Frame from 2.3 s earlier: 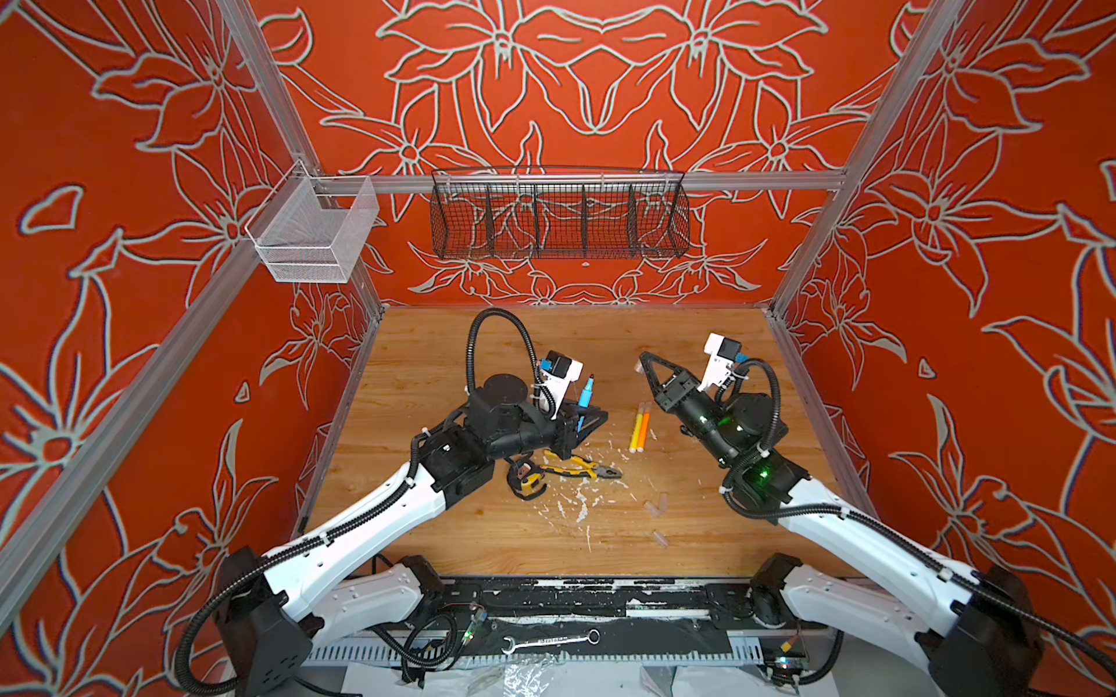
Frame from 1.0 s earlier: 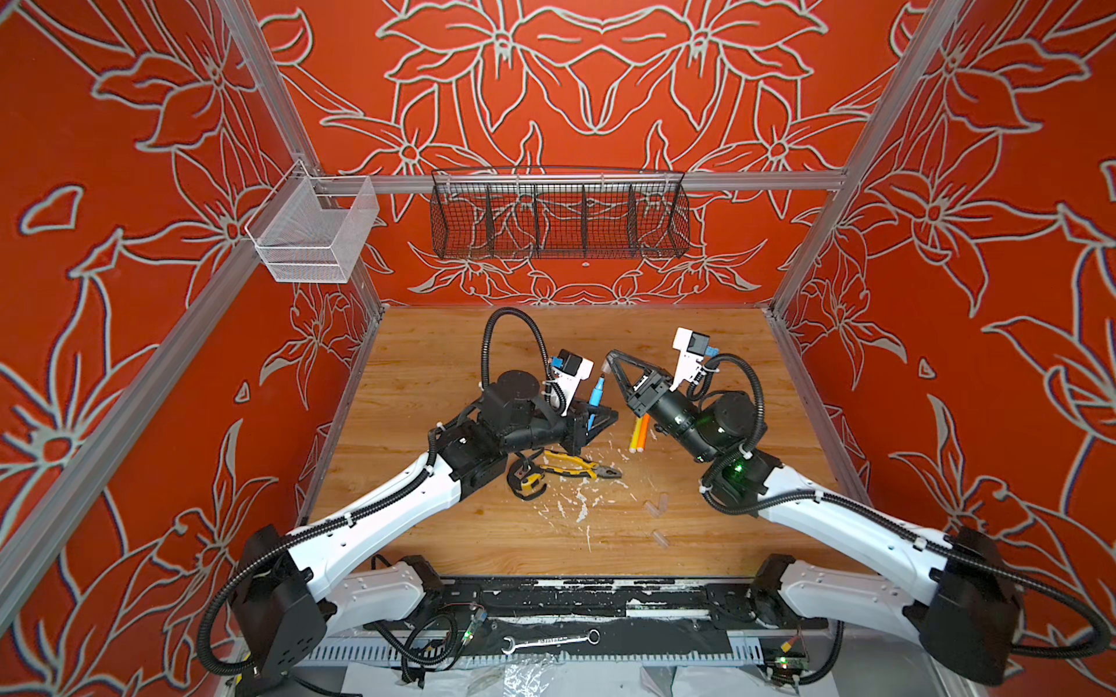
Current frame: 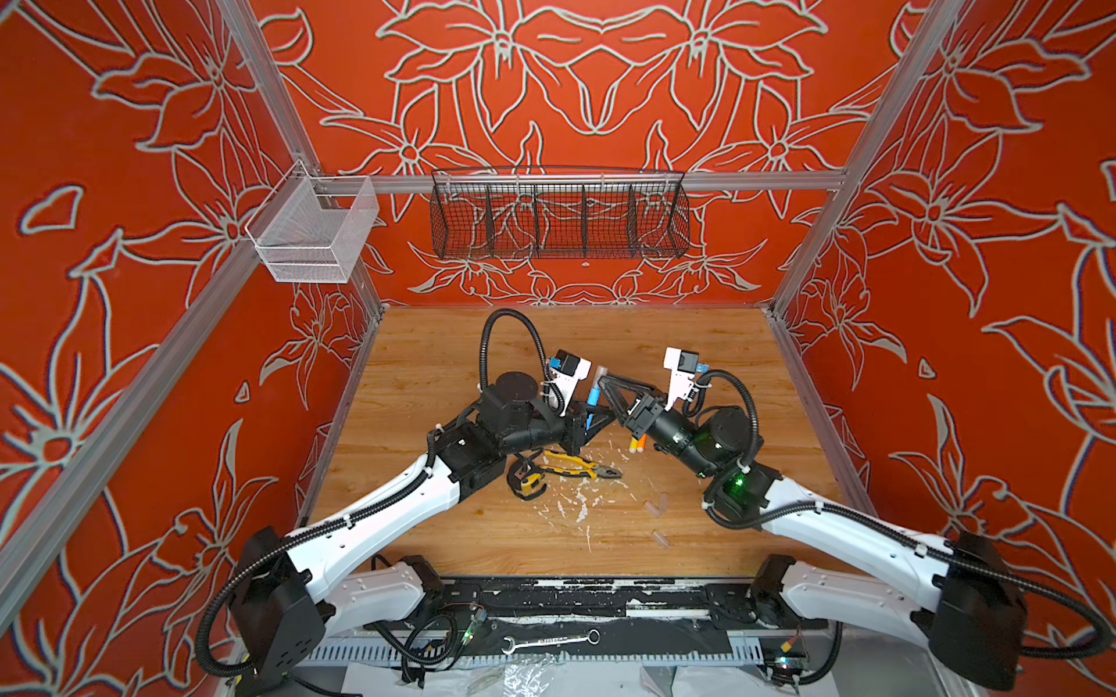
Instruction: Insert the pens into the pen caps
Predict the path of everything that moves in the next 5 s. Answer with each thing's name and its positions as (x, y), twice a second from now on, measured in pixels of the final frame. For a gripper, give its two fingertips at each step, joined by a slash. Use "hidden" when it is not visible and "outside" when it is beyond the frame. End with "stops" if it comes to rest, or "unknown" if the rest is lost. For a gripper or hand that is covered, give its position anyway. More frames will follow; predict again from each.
blue pen: (591, 404) (596, 403) (596, 404) (597, 406) (607, 405) (627, 402) (619, 397) (570, 373) hidden (586, 415) (605, 423)
clear pen cap: (602, 375) (605, 378) (605, 381) (606, 384) (618, 385) (640, 383) (631, 378) (577, 352) hidden hidden hidden
robot's left gripper: (610, 412)/(614, 415) (612, 414)/(617, 418) (614, 417)/(618, 422) (613, 418)/(617, 423) (615, 418)/(620, 422) (634, 409)/(639, 414) (630, 401)/(635, 406) (580, 377)/(586, 380) (578, 396)/(584, 396) (585, 415)/(590, 413) (608, 423)/(613, 422)
robot's right gripper: (600, 380)/(605, 378) (612, 383)/(621, 377) (605, 368)/(612, 364) (601, 373)/(604, 371) (611, 382)/(614, 381) (636, 377)/(638, 375) (629, 375)/(632, 373) (646, 426)/(661, 414) (695, 403)/(738, 401) (711, 408)/(751, 416) (701, 409)/(735, 416)

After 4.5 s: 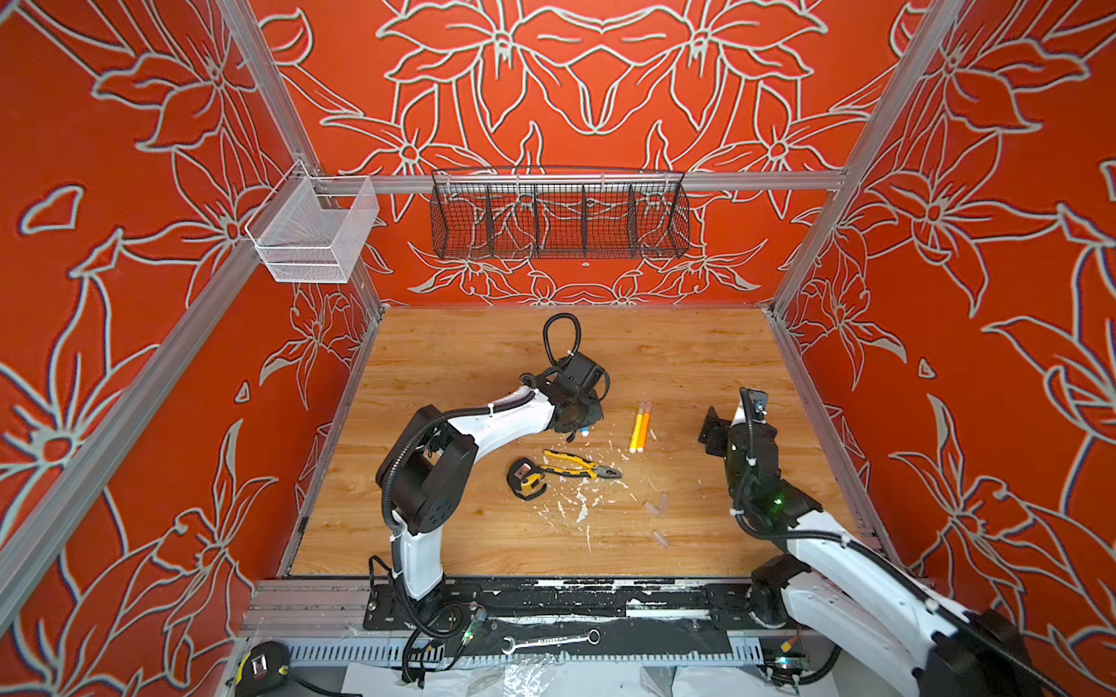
blue pen: (586, 415) (605, 423) (628, 429) stops
robot's left gripper: (585, 415)/(590, 413) (608, 423)/(613, 422) (629, 427)/(635, 427) (624, 425)/(634, 425) (602, 425)/(636, 426) (546, 395)/(579, 386) (545, 400)/(575, 392) (547, 402)/(571, 397) (545, 402)/(566, 398) (547, 397)/(563, 393) (554, 392)/(557, 391)

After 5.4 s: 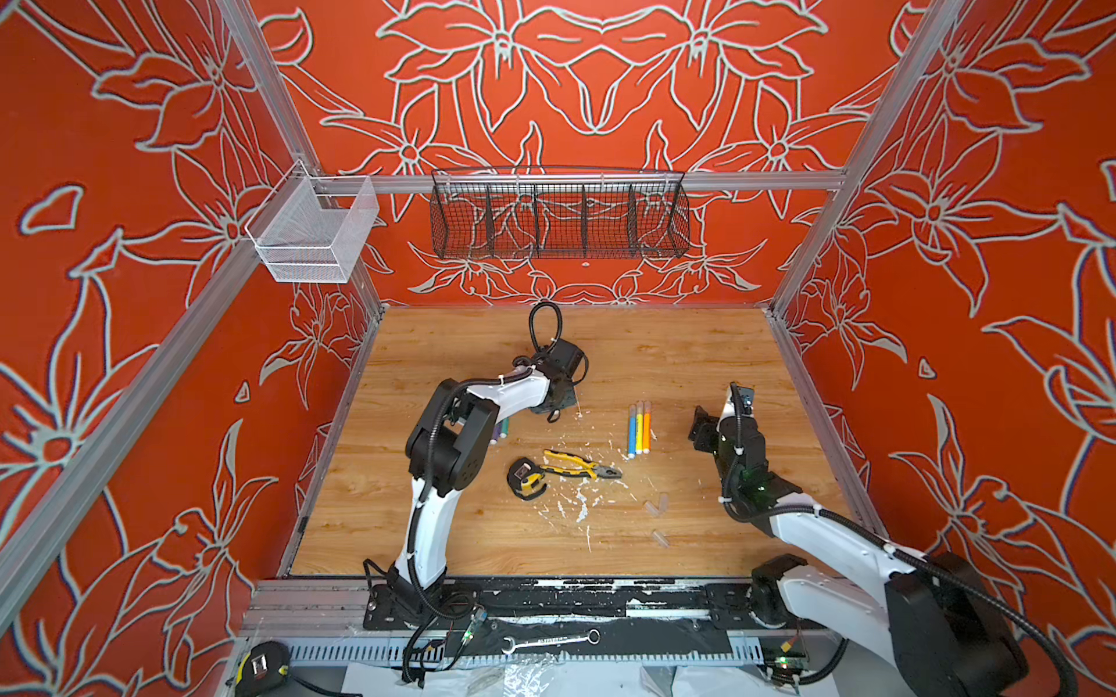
pink pen: hidden (574, 368) (596, 397) (615, 410) (622, 419) (619, 423) (613, 425) (604, 415) (581, 398) (573, 395) (570, 396)
clear pen cap: (650, 509) (650, 509) (650, 509) (650, 509) (650, 509) (650, 509) (650, 509) (650, 509) (650, 509) (650, 509) (626, 533)
robot's left gripper: (553, 399)/(556, 398) (571, 381)/(575, 381) (592, 409)/(595, 412) (611, 424)/(614, 428) (615, 428)/(618, 432) (614, 425)/(622, 440) (616, 425)/(624, 438) (612, 420)/(616, 425) (584, 395)/(589, 398) stops
robot's right gripper: (699, 407)/(732, 414) (698, 408)/(732, 414) (677, 397)/(704, 392) (615, 419)/(626, 406) (616, 408)/(622, 403) (614, 409)/(617, 407) (604, 418)/(607, 415) (603, 418)/(614, 410) (629, 411)/(646, 412) (659, 478)/(681, 477) (656, 503)/(679, 500)

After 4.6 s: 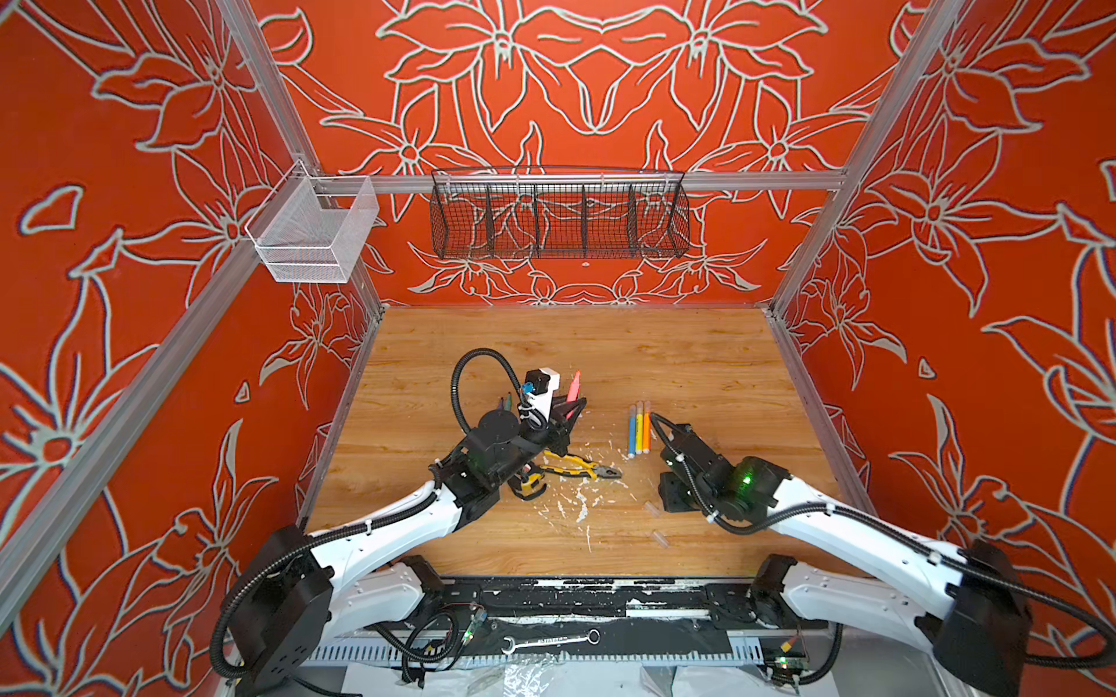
pink pen: (572, 396) (570, 396) (568, 396) (563, 394) (548, 387) (519, 384) (502, 384) stops
clear pen cap: (650, 509) (620, 539) (590, 569) (565, 597) (558, 606) (558, 606) hidden hidden hidden hidden hidden
robot's left gripper: (579, 397)/(584, 400) (576, 396)/(582, 400) (576, 396)/(582, 400) (570, 395)/(575, 398) (558, 389)/(564, 391) (517, 384)/(522, 383) stops
robot's right gripper: (660, 490)/(683, 489) (656, 505)/(679, 502) (658, 504)/(677, 501) (657, 502)/(676, 499) (646, 492)/(668, 486) (590, 546)/(602, 528) (571, 606)/(577, 582) (552, 611)/(558, 588) (558, 603)/(561, 589) (577, 543)/(581, 537) (613, 478)/(620, 476)

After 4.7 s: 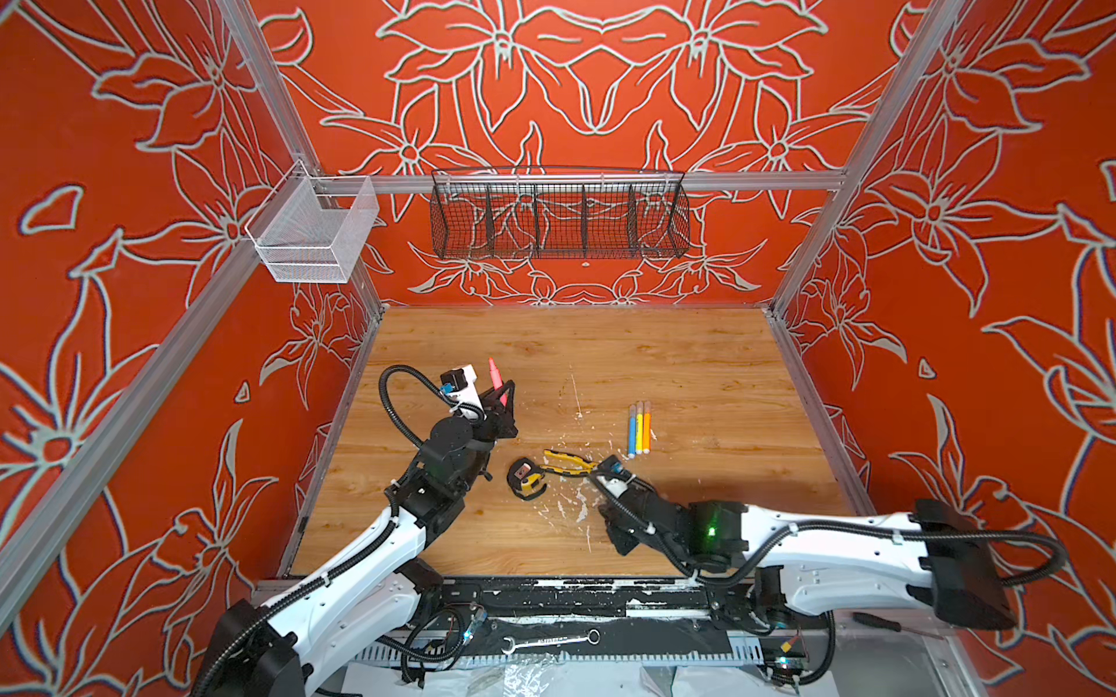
pink pen: (499, 383) (509, 382) (519, 381) (531, 383) (555, 397) (579, 411) (598, 422) stops
robot's left gripper: (505, 383)/(510, 383) (513, 385)/(518, 385) (529, 382)/(535, 382) (535, 386)/(540, 386) (589, 410)/(594, 414) (608, 421)/(612, 427) stops
robot's right gripper: (601, 508)/(606, 504) (618, 479)/(625, 478) (637, 496)/(643, 496) (636, 492)/(642, 492) (630, 412)/(636, 412) (614, 384)/(618, 382) (613, 382)/(617, 379) (610, 389)/(614, 387) (603, 395)/(606, 392) (590, 408)/(598, 401) (610, 414)/(625, 400)

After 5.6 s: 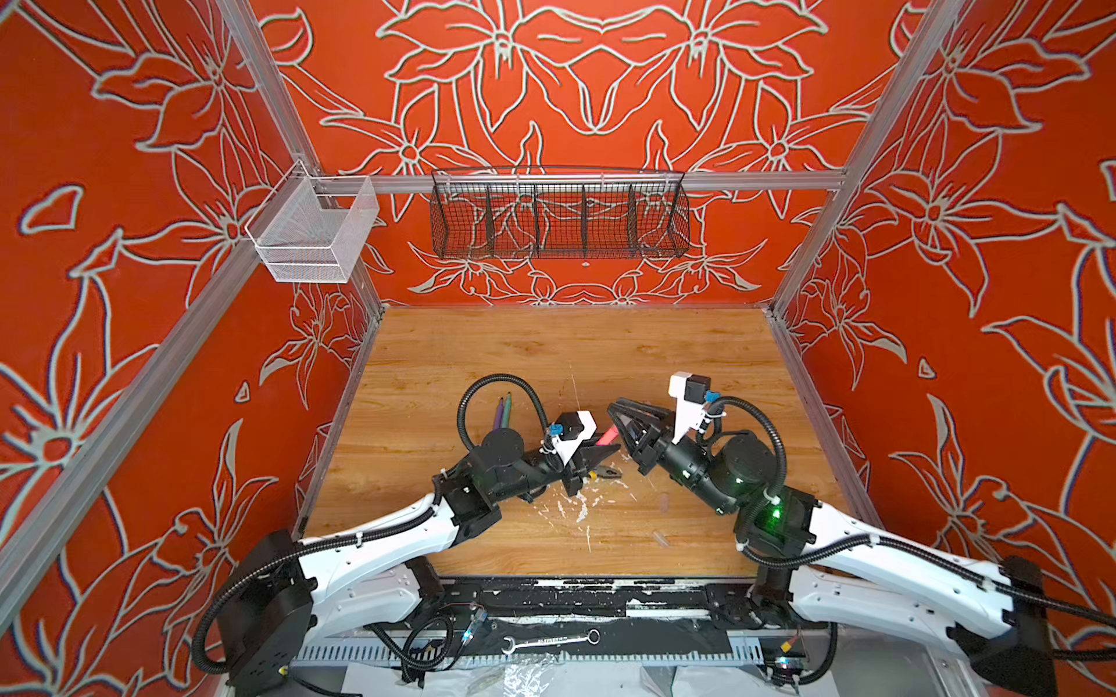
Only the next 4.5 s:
pink pen: (603, 441) (602, 437) (631, 418) (622, 413) (614, 409) hidden hidden (626, 443) stops
clear pen cap: (617, 425) (616, 420) (645, 403) (633, 396) (621, 390) hidden hidden hidden (626, 420) (626, 420)
robot's left gripper: (615, 439)/(618, 446) (613, 433)/(617, 439) (639, 412)/(643, 418) (633, 408)/(637, 414) (619, 404)/(624, 407) (615, 422)/(621, 424) (619, 434)/(625, 434) (614, 434)/(634, 436) (519, 401)/(543, 398) (499, 416)/(519, 413)
robot's right gripper: (609, 408)/(615, 403) (606, 404)/(610, 401) (637, 387)/(641, 385) (630, 383)/(634, 381) (639, 422)/(666, 413) (710, 406)/(743, 412) (718, 422)/(745, 432) stops

